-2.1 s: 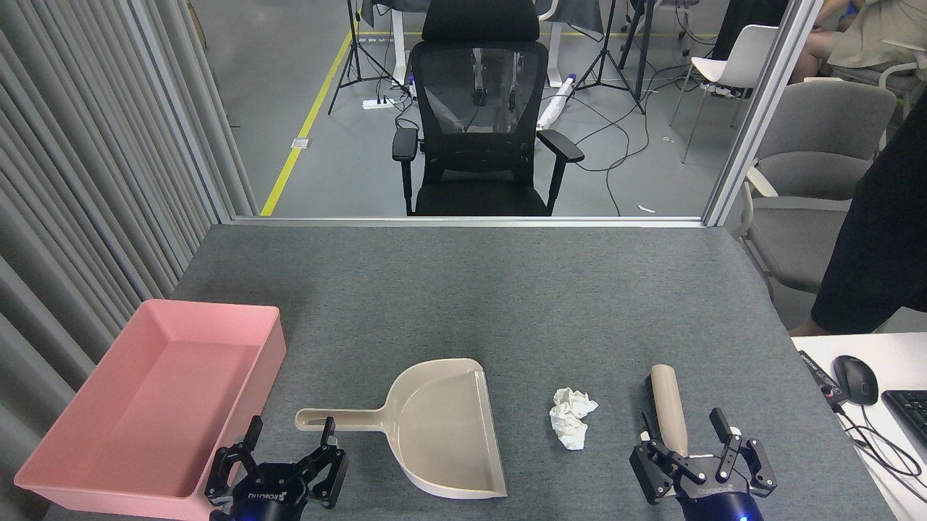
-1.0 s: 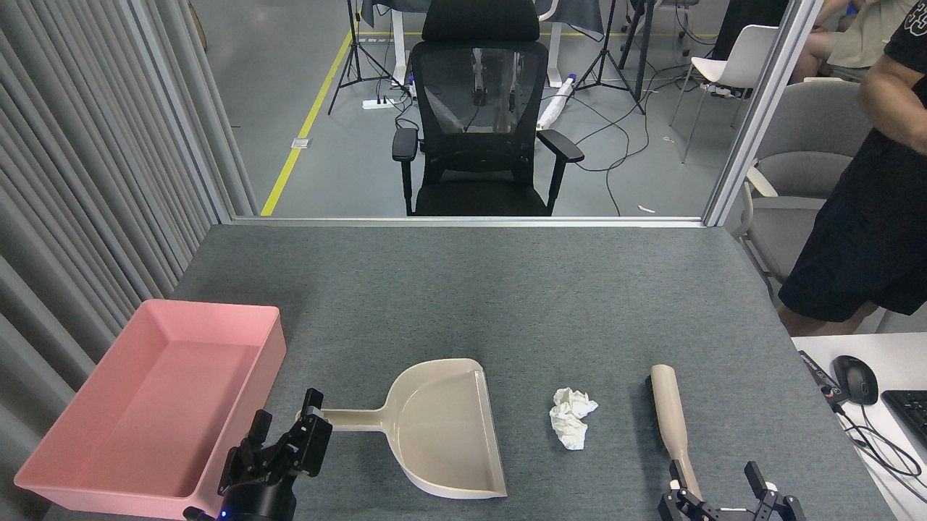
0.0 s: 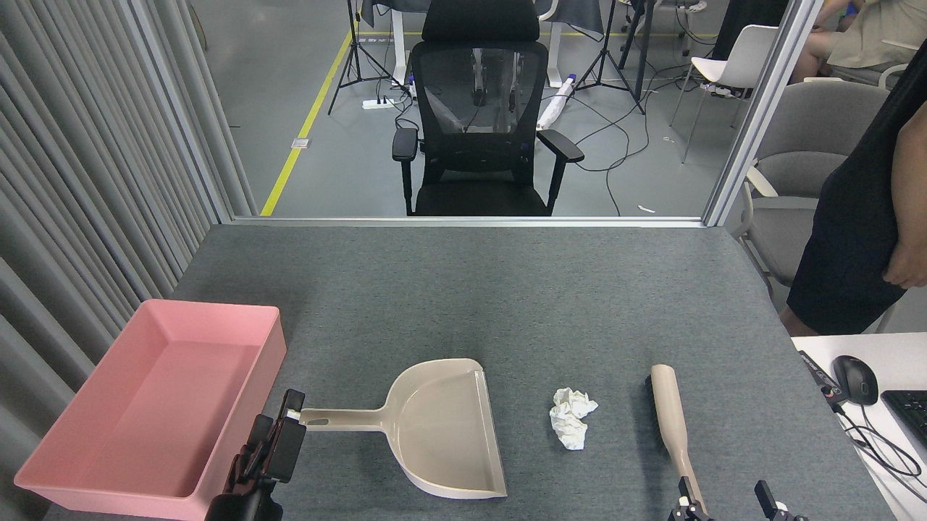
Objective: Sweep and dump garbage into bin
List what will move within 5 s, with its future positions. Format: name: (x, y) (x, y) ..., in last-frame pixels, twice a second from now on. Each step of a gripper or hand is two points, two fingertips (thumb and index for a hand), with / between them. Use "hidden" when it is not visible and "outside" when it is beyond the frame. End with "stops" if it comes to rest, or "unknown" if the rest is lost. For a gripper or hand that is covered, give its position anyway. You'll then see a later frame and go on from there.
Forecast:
human hand: (885, 278)/(899, 287) (842, 259)/(858, 272) (830, 259)/(845, 281) (820, 276)/(830, 292) (817, 291)/(822, 301) (843, 308)/(852, 318) (881, 327)/(894, 336) outside outside outside outside
robot's left gripper: (264, 416)/(290, 392) (264, 433)/(286, 406) (265, 434)/(286, 407) (265, 434)/(286, 407) (265, 433)/(286, 406) (275, 438)/(296, 413) (295, 465)/(308, 436) (302, 458)/(313, 428) stops
robot's right gripper: (759, 481)/(689, 478) (751, 492)/(683, 489) (728, 496)/(662, 492) (727, 504)/(664, 499) (727, 499)/(664, 493) (723, 495)/(662, 490) (719, 494)/(662, 489) stops

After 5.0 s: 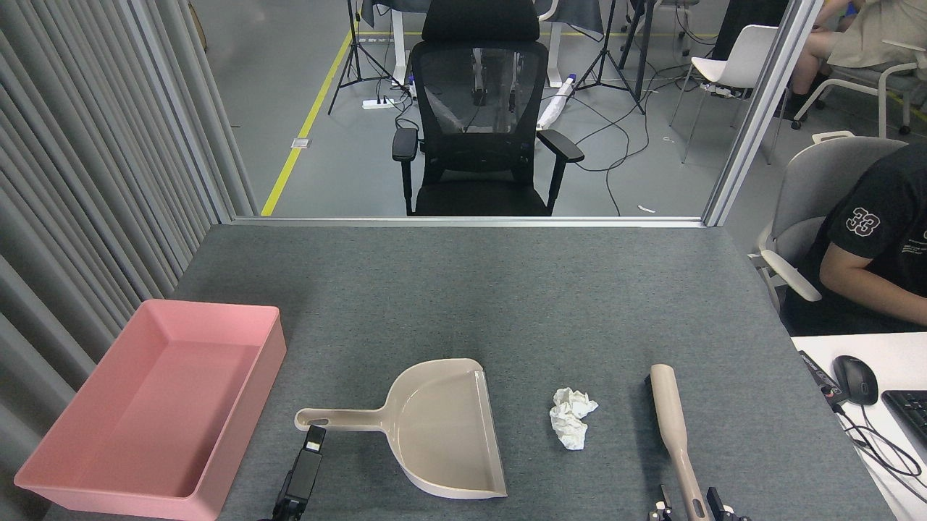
robot's left gripper: (303, 458)/(315, 429) (304, 458)/(315, 429) (304, 458)/(316, 429) (304, 458)/(316, 429) (304, 458)/(316, 429) (311, 460)/(323, 430) (321, 446)/(333, 416) (327, 432)/(340, 402) (343, 416)/(351, 398) (341, 418)/(349, 399) (348, 413)/(350, 403)
robot's right gripper: (713, 490)/(665, 487) (708, 487)/(669, 484) (706, 486)/(670, 485) (700, 485)/(676, 483) (689, 484)/(686, 484) (687, 482)/(687, 482) stops

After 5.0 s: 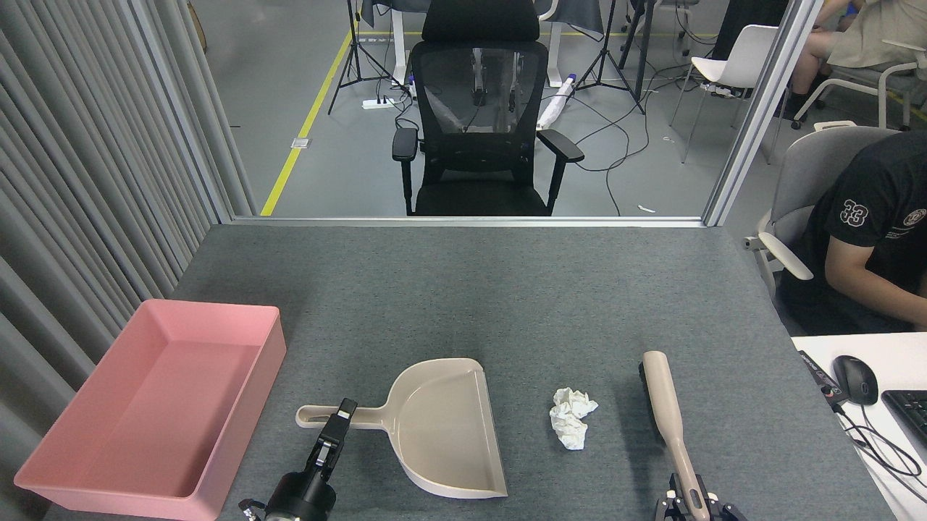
beige hand brush: (669, 427) (668, 426) (641, 431) (583, 427) (539, 419) (543, 409) (549, 439) (484, 432) (481, 401) (585, 409) (633, 436)
crumpled white paper ball: (575, 402) (575, 402) (575, 402) (539, 399) (498, 401) (481, 394) (474, 396) (431, 400) (427, 405) (426, 408) (420, 414)
crumpled white paper ball: (568, 427) (568, 427) (568, 427) (548, 427) (510, 436) (506, 447) (497, 450) (440, 455) (436, 465) stops
robot's right gripper: (688, 475)/(686, 475) (686, 474)/(684, 474) (659, 478)/(659, 478) (605, 477)/(605, 477) (541, 469)/(541, 469) (574, 461)/(574, 461) (568, 501)/(568, 501) (499, 486)/(499, 486) (494, 454)/(494, 454) (597, 462)/(596, 462) (681, 491)/(635, 486)

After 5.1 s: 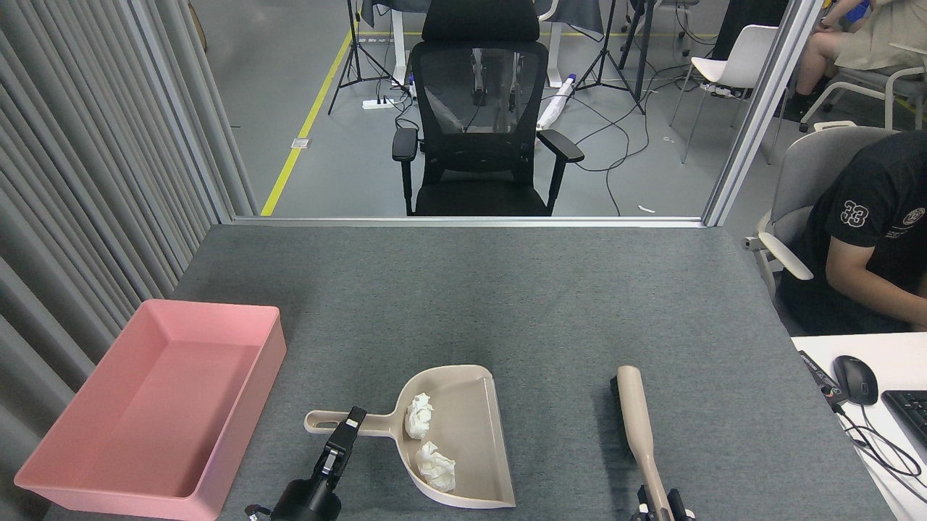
beige dustpan: (439, 434) (440, 427) (442, 415) (424, 381) (348, 350) (230, 324) (133, 332) (86, 352) (74, 360) (69, 361) (52, 341)
crumpled white paper ball: (419, 415) (420, 409) (422, 396) (409, 363) (356, 340) (238, 315) (142, 322) (95, 341) (88, 347) (215, 400) (226, 407)
crumpled white paper ball: (436, 466) (437, 459) (440, 447) (420, 413) (346, 384) (229, 357) (132, 365) (83, 386) (72, 396) (72, 399) (117, 387)
robot's left gripper: (360, 419)/(362, 413) (358, 415)/(359, 409) (362, 403)/(363, 397) (352, 367)/(352, 363) (264, 337)/(264, 333) (143, 322)/(142, 318) (11, 333)/(10, 329) outside outside outside outside
robot's right gripper: (690, 497)/(634, 490) (717, 494)/(653, 488) (735, 481)/(674, 475) (737, 480)/(676, 474) (731, 477)/(671, 473) (726, 475)/(666, 471) (721, 457)/(661, 454) (711, 450)/(652, 449) stops

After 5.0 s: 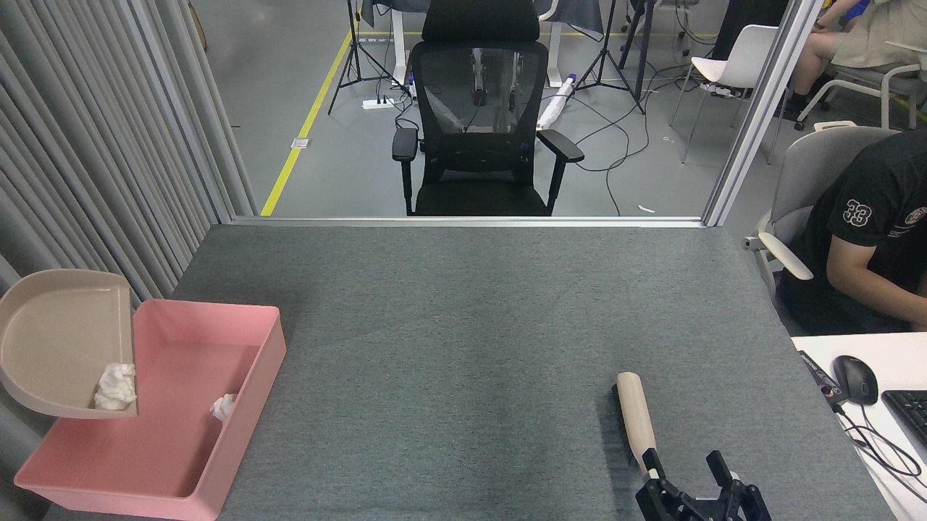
beige dustpan: (52, 342) (51, 324) (184, 277) (349, 346) (427, 408) (454, 429) (451, 426) stops
crumpled white paper ball: (116, 386) (192, 402) (177, 442) stops
human hand: outside outside (892, 382)/(882, 392) (882, 376)/(876, 396) (883, 376)/(879, 397) (924, 355)/(923, 377) outside (902, 373)/(886, 382) (884, 377)/(880, 397) (892, 372)/(891, 391) (926, 356)/(924, 376)
robot's left gripper: outside outside (78, 251)/(78, 248) (266, 318)/(266, 315) (351, 376)/(352, 373) (381, 392)/(383, 390) (374, 393)/(381, 378) (351, 423)/(368, 392) (323, 443)/(343, 414) (300, 476)/(324, 451) (268, 465)/(297, 446)
robot's right gripper: (711, 450)/(653, 449) (711, 452)/(653, 449) (716, 456)/(658, 450) (733, 467)/(673, 459) (733, 471)/(673, 463) (732, 472)/(673, 464) (733, 476)/(673, 468) (733, 477)/(673, 469) (727, 474)/(668, 467) (706, 446)/(648, 441) (677, 405)/(615, 404)

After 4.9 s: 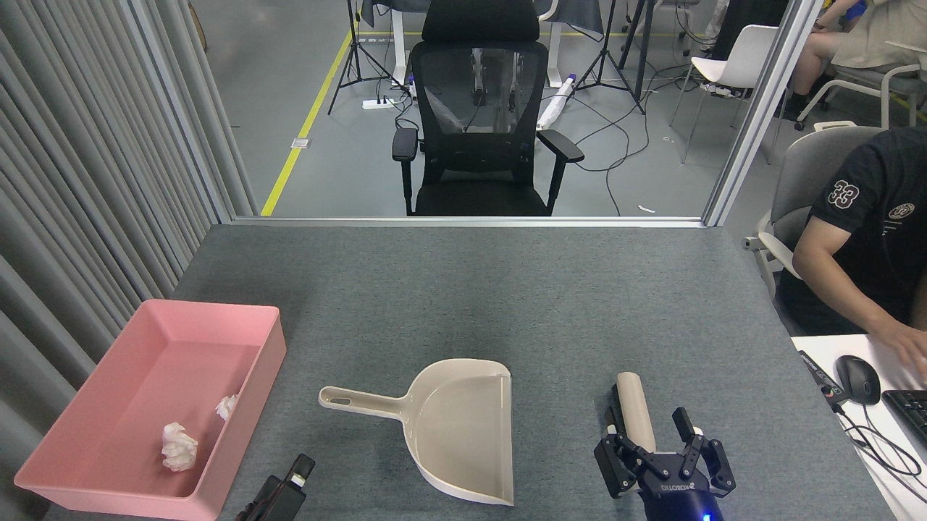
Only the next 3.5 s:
human hand: (926, 356)/(924, 376) outside outside outside outside (880, 373)/(873, 392) stops
robot's left gripper: (277, 477)/(303, 456) (243, 398)/(291, 395) (241, 372)/(298, 381) (252, 344)/(311, 353) (246, 371)/(306, 378) stops
robot's right gripper: (677, 407)/(615, 406) (686, 396)/(623, 393) (697, 385)/(632, 380) (689, 385)/(624, 378) (676, 387)/(611, 381) (665, 388)/(601, 383) (650, 390)/(586, 387) (638, 391)/(576, 391)

